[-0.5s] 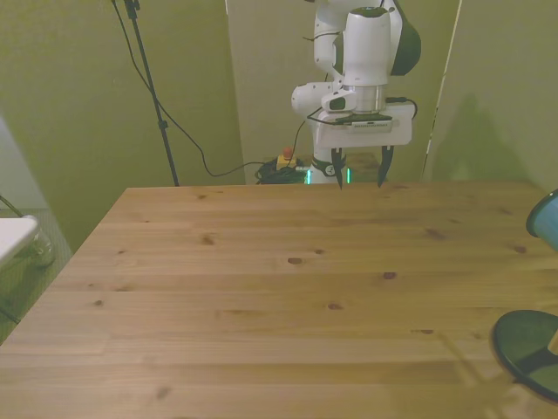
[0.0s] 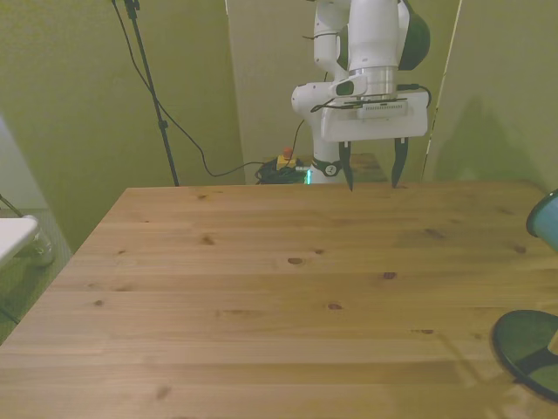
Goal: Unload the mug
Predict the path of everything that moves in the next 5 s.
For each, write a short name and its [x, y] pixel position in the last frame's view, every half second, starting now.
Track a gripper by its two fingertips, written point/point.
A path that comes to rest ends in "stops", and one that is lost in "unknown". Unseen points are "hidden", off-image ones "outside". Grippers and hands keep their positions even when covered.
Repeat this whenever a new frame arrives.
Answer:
blue enamel mug: [556, 222] [556, 222] [556, 222] [556, 222] [556, 222] [556, 222] [556, 221] [556, 221] [556, 217] [556, 204] [556, 197]
gripper: [353, 186]/[391, 183] [394, 190]/[442, 185] [435, 190]/[491, 183] [483, 214]/[542, 203] [505, 230]/outside [524, 247]/outside [534, 243]/outside [552, 236]/outside [555, 227]/outside [553, 207]/[554, 207] [549, 197]/[549, 197]

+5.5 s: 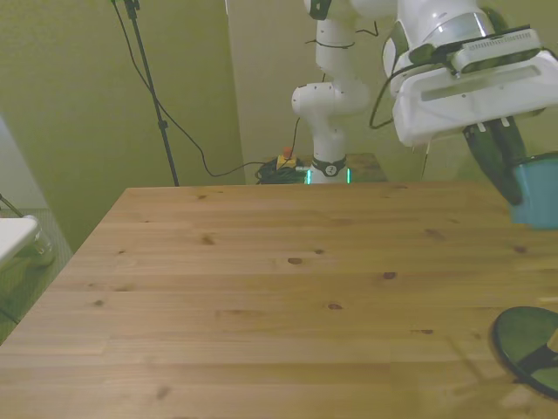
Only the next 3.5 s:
blue enamel mug: [548, 190] [426, 178] [352, 198] [338, 232] [331, 263] [330, 271] stops
gripper: [525, 194]/[525, 194] [408, 179]/[408, 179] [312, 202]/[312, 202] [316, 233]/[316, 233] [310, 259]/[310, 259] [309, 268]/[309, 268] [308, 268]/[309, 268] [295, 236]/[313, 238]

